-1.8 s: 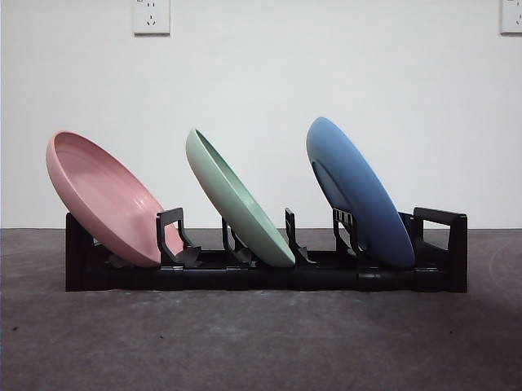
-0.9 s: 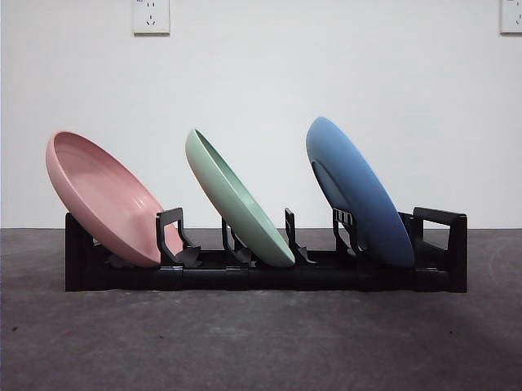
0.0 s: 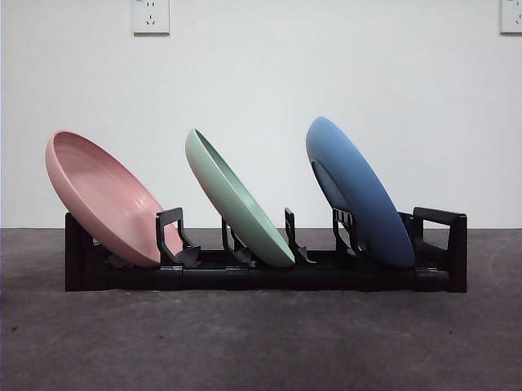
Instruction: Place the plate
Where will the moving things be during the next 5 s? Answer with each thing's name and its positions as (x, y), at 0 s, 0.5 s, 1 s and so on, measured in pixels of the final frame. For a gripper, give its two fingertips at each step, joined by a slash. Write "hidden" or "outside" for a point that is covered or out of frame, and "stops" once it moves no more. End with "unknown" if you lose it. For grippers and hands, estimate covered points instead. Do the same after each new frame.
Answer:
blue plate: (360, 192) (360, 192) (360, 192) (360, 193) (359, 189) (350, 121) (342, 82) (350, 159) (321, 260) (275, 324) (272, 334)
right gripper: outside (505, 86)/(520, 98) (369, 97)/(400, 110) (312, 129)/(340, 135) (311, 144)/(324, 143) (313, 67)/(320, 65) (310, 49)/(319, 46) (331, 158)/(340, 151) (294, 290)/(304, 279) (214, 386)/(231, 368) (136, 389)/(191, 338)

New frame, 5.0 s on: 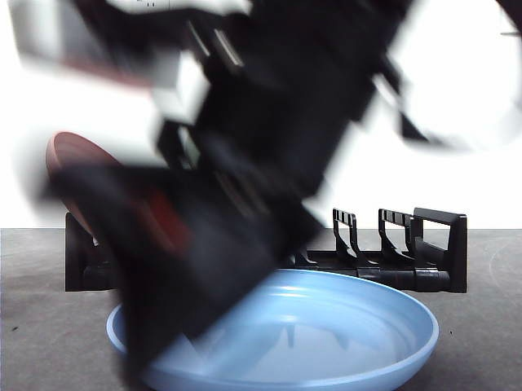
pink plate: (114, 199) (114, 199) (114, 199) (113, 198) (103, 177) (64, 104) (28, 74) (35, 110) (86, 162) (165, 220) (237, 277)
left gripper: outside outside outside (38, 139)/(76, 132) (48, 132)/(58, 130) outside outside outside outside outside (111, 248)/(125, 241)

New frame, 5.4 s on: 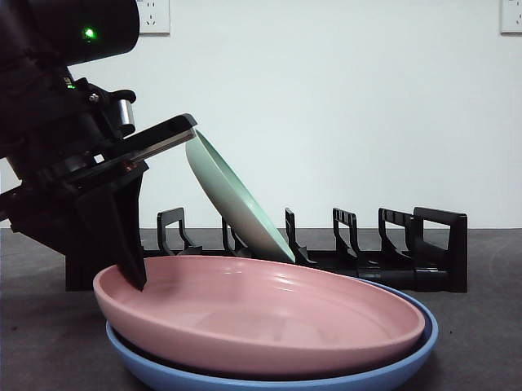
green plate: (238, 199) (238, 199) (238, 199) (238, 199) (238, 199) (238, 199) (239, 113) (321, 55) (319, 102) (295, 170) (273, 246)
left gripper: (128, 293)/(141, 288) (81, 302)/(152, 278) (0, 110)/(39, 94) outside outside outside outside outside outside outside outside
right gripper: outside outside (403, 9)/(440, 20) (241, 55)/(277, 76) (179, 111)/(214, 124) (175, 147)/(199, 145) (187, 56)/(196, 53) outside outside (265, 151)/(273, 144) (236, 248)/(245, 238)

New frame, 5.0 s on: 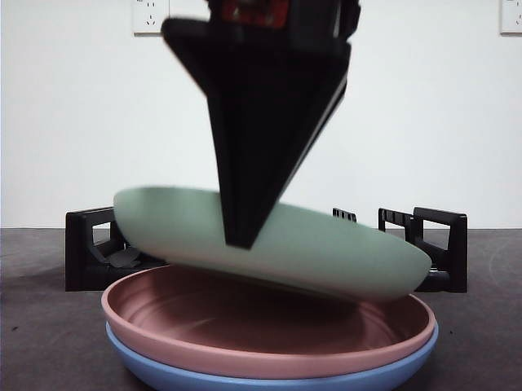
green plate: (272, 243) (274, 303) stops
right gripper: (237, 247)/(245, 237) (206, 234)/(241, 224) (236, 72)/(283, 90) (399, 87)/(424, 94) (406, 82)/(410, 86) (407, 82)/(411, 85) (406, 80)/(410, 83) (400, 71)/(404, 74) (462, 35)/(466, 39) outside outside

